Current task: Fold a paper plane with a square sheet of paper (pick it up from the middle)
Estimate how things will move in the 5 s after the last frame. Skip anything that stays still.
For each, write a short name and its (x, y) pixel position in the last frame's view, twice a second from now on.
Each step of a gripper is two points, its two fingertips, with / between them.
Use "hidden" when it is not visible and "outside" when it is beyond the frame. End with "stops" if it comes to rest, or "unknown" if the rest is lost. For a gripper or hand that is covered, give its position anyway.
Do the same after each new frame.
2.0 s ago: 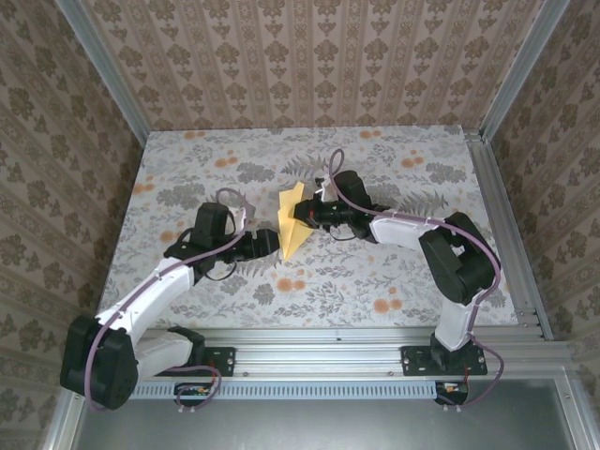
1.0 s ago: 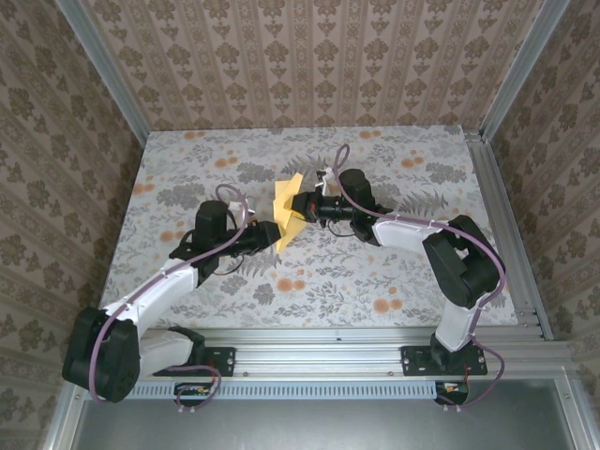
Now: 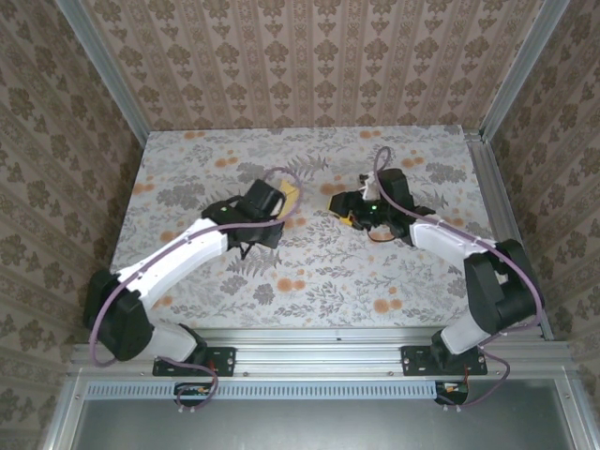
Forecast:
yellow folded paper: (283, 204) (307, 227) (317, 242) (317, 247) (315, 250) (315, 251) (318, 251) (320, 251) stops
robot's left gripper: (270, 230)/(271, 231) (289, 244)/(291, 247) (313, 267)/(321, 279) (289, 246)/(306, 255) (260, 252)/(277, 252) (265, 249)/(281, 248) (275, 251)/(291, 248) (293, 254)/(307, 251) (301, 252)/(311, 249) (304, 250)/(308, 249) (308, 250)/(308, 250)
robot's right gripper: (327, 207)/(335, 214) (370, 208)/(381, 216) (371, 216)/(380, 225) (351, 232)/(359, 238) (306, 258)/(310, 259) (317, 263)/(317, 263) (322, 266)/(322, 266) stops

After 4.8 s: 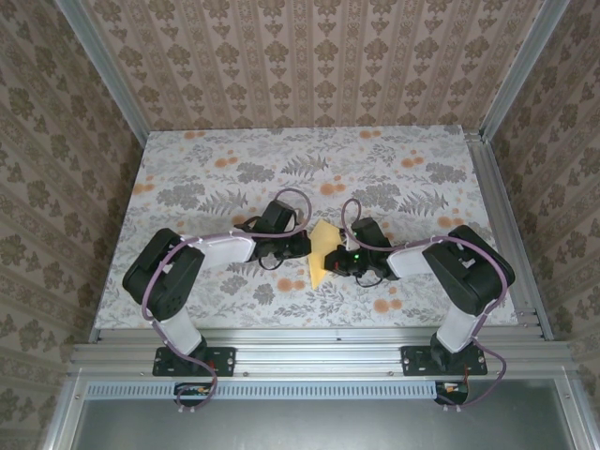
robot's left gripper: (308, 249)/(309, 249) (310, 249)/(310, 249) (314, 249)/(314, 249) (320, 252)/(320, 252) (326, 252)/(326, 252) (326, 252)/(327, 252) (327, 253)/(327, 253) (327, 253)/(328, 253) stops
robot's right gripper: (323, 266)/(323, 266) (326, 268)/(327, 268) (325, 267)/(326, 267) (325, 266)/(326, 266) (325, 266)/(326, 266) (328, 263)/(329, 263) (337, 248)/(338, 249) (331, 237)/(334, 241) stops

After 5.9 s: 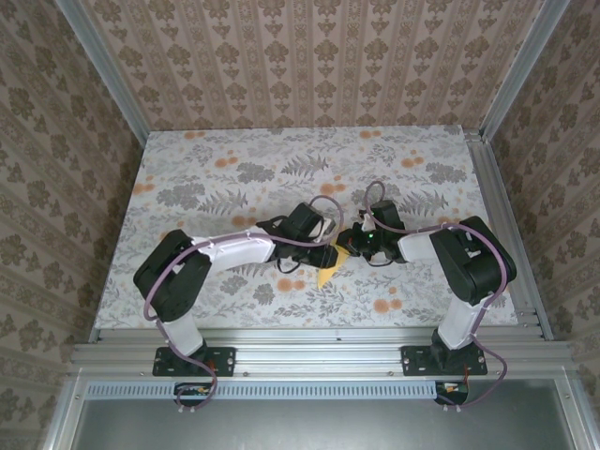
yellow folded paper: (334, 255) (336, 255) (336, 255) (337, 257) (341, 259) (346, 259) hidden hidden hidden hidden hidden
robot's left gripper: (324, 258)/(333, 260) (314, 267)/(324, 270) (316, 271)/(321, 273) (318, 270)/(320, 272) (319, 271)/(320, 272) (322, 271)/(323, 272) (326, 270)/(327, 271) (327, 270)/(327, 272) (326, 270)/(328, 274) (323, 268)/(329, 279) (322, 273)/(330, 286)
robot's right gripper: (334, 243)/(335, 244) (334, 244)/(336, 245) (334, 244)/(336, 245) (333, 240)/(338, 246) (334, 242)/(340, 249) (335, 242)/(342, 251) (340, 248)/(346, 256) (345, 255)/(349, 260) (347, 259)/(348, 260) (350, 268)/(350, 268) (351, 272)/(352, 272)

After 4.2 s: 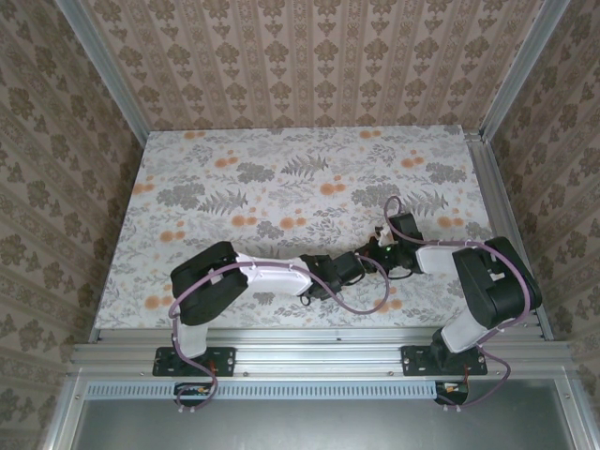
yellow folded paper: hidden hidden hidden (355, 276) (356, 277) (358, 279) (359, 281) (360, 285) (361, 289) (362, 292) (361, 294)
robot's left gripper: (325, 269)/(329, 276) (325, 268)/(333, 281) (321, 269)/(331, 282) (325, 275)/(336, 288) (325, 280)/(336, 294) (325, 280)/(336, 293) (325, 280)/(335, 293) (325, 280)/(336, 293) (325, 280)/(336, 293) (326, 280)/(337, 295) (329, 272)/(340, 285)
robot's right gripper: (349, 262)/(349, 263) (351, 271)/(351, 271) (352, 272)/(352, 273) (352, 273)/(352, 274) (352, 273)/(352, 274) (353, 274)/(354, 275) (358, 278)/(358, 278) (361, 281)/(362, 282) (361, 286)/(361, 287) (363, 289)/(364, 289) (365, 292)/(366, 292)

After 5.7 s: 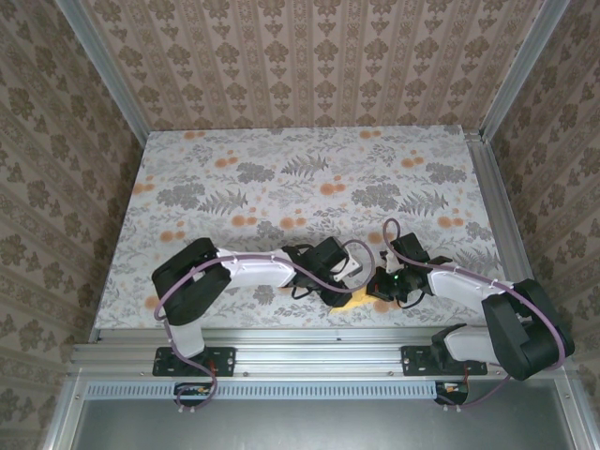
yellow folded paper: (361, 297) (362, 297) (364, 297) (365, 297) (365, 299) (365, 300) (366, 302) (366, 302) (367, 300) (367, 294) (363, 285)
robot's left gripper: (337, 289)/(345, 298) (340, 292)/(348, 301) (340, 292)/(348, 301) (341, 292)/(348, 302) (341, 292)/(348, 302) (341, 292)/(348, 302) (341, 292)/(350, 303) (346, 301)/(356, 314) (344, 297)/(354, 310) (342, 291)/(352, 304) (338, 282)/(349, 294)

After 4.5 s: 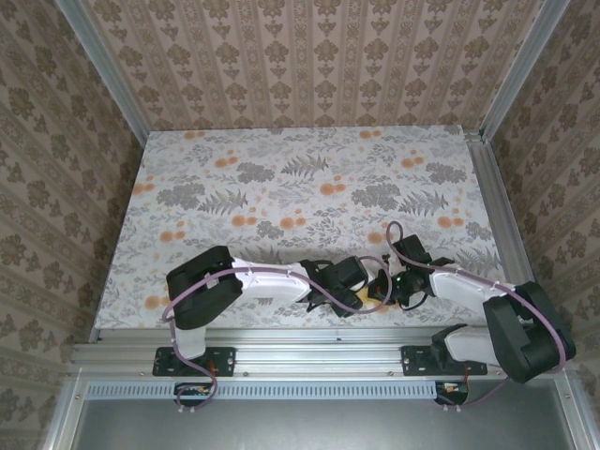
yellow folded paper: (367, 294) (363, 285) (360, 277) (361, 277) (364, 279) (366, 281) (368, 284) (369, 287) stops
robot's left gripper: (342, 291)/(352, 304) (338, 282)/(349, 294) (337, 276)/(348, 288) (344, 296)/(349, 301) (343, 294)/(350, 299) (342, 289)/(350, 294) (342, 289)/(349, 294) (342, 288)/(350, 294) (342, 288)/(350, 294) (340, 281)/(349, 286) (344, 281)/(352, 285)
robot's right gripper: (367, 297)/(367, 297) (362, 286)/(363, 286) (359, 278)/(360, 279) (359, 279)/(360, 279) (360, 279)/(361, 279) (362, 279)/(362, 279) (363, 282)/(364, 282) (364, 285)/(365, 285) (365, 289)/(366, 289) stops

